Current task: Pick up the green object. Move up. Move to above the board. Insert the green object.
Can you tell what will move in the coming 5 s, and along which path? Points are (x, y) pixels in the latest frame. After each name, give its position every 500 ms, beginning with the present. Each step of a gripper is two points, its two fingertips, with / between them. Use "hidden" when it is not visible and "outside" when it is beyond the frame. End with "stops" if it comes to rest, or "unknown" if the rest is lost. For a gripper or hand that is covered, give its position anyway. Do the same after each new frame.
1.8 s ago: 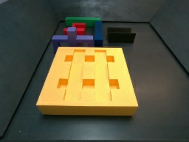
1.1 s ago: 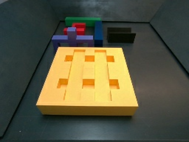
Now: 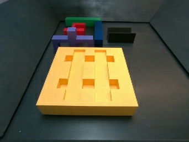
robot gripper: outside outside outside outside (81, 5)/(82, 1) (81, 9)/(82, 4) (80, 14)/(81, 9) (79, 17)/(80, 12) (80, 19)/(81, 14) (81, 21)/(82, 15) (82, 22)/(82, 17)

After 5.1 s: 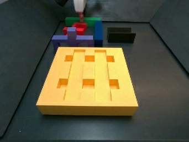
green rectangular bar: (83, 22) (83, 22) (83, 21) (82, 22) (82, 21) (84, 18) (83, 4) hidden hidden hidden hidden
robot gripper: (82, 22)/(82, 17) (81, 22)/(82, 18) (81, 22)/(81, 19) (80, 22)/(80, 19) (80, 21)/(80, 19) (82, 19)/(82, 16) (81, 4)/(81, 3) outside outside outside outside

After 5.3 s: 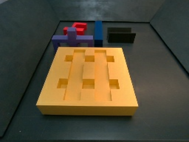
green rectangular bar: hidden hidden hidden (89, 8) (90, 28) (90, 52) (89, 52) (86, 57) (82, 63) (79, 66) (76, 68)
robot gripper: outside outside outside outside (102, 27)/(79, 26) (100, 51)/(80, 50) (99, 52)/(80, 51) (95, 57)/(77, 55) (91, 63)/(73, 61) (88, 65)/(70, 63) (85, 67)/(68, 65)

